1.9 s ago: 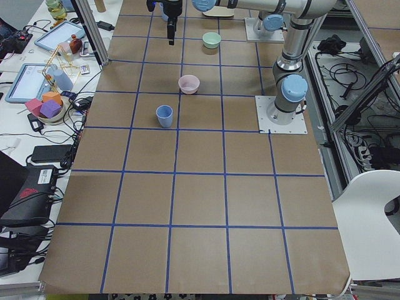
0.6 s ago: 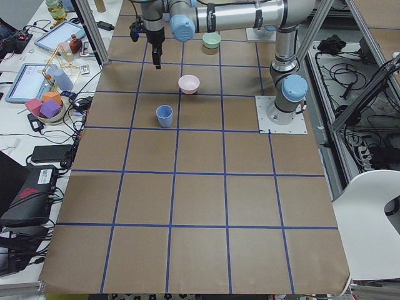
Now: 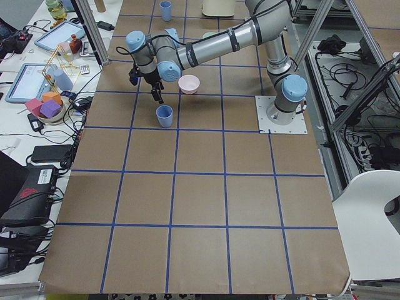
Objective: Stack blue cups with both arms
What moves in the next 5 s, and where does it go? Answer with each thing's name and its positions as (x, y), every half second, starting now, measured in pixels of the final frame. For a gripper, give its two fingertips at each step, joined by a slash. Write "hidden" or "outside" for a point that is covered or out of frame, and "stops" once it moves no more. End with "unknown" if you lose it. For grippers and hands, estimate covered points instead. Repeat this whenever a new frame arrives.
blue cup: (164, 116) (164, 116) (163, 116) (163, 105) (162, 84) (161, 62) (161, 56) stops
robot's left gripper: (162, 104)/(163, 91) (168, 111)/(168, 100) (166, 110)/(166, 109) (161, 93)/(161, 92) (155, 56)/(155, 56) (161, 48)/(161, 47) (165, 49)/(165, 48) (165, 49)/(165, 45) (159, 47)/(162, 36) (154, 40)/(158, 27) (159, 40)/(162, 29)

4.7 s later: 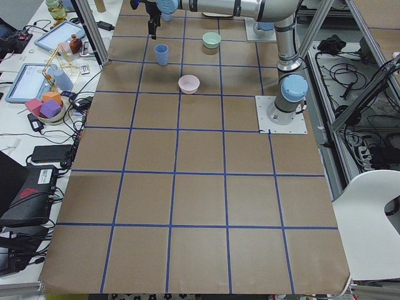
blue cup: (166, 11) (166, 11) (166, 11) (166, 11) (166, 11) (164, 8) (162, 10) (160, 20) (158, 30) (159, 35) (160, 41)
robot's left gripper: (154, 37)/(157, 25) (166, 44)/(169, 32) (173, 46)/(175, 34) stops
robot's right gripper: outside outside (167, 1)/outside (168, 6)/(169, 1) (168, 6)/(168, 4) outside (162, 1)/(162, 1) (159, 15)/(159, 14) (160, 26)/(161, 25) (161, 29)/(161, 29) (161, 33)/(162, 33)

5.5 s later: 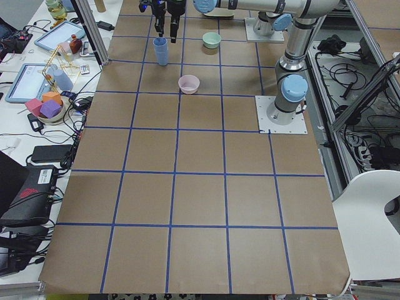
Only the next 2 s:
robot's right gripper: (162, 36)/(162, 35) (156, 24)/(158, 17) outside outside outside

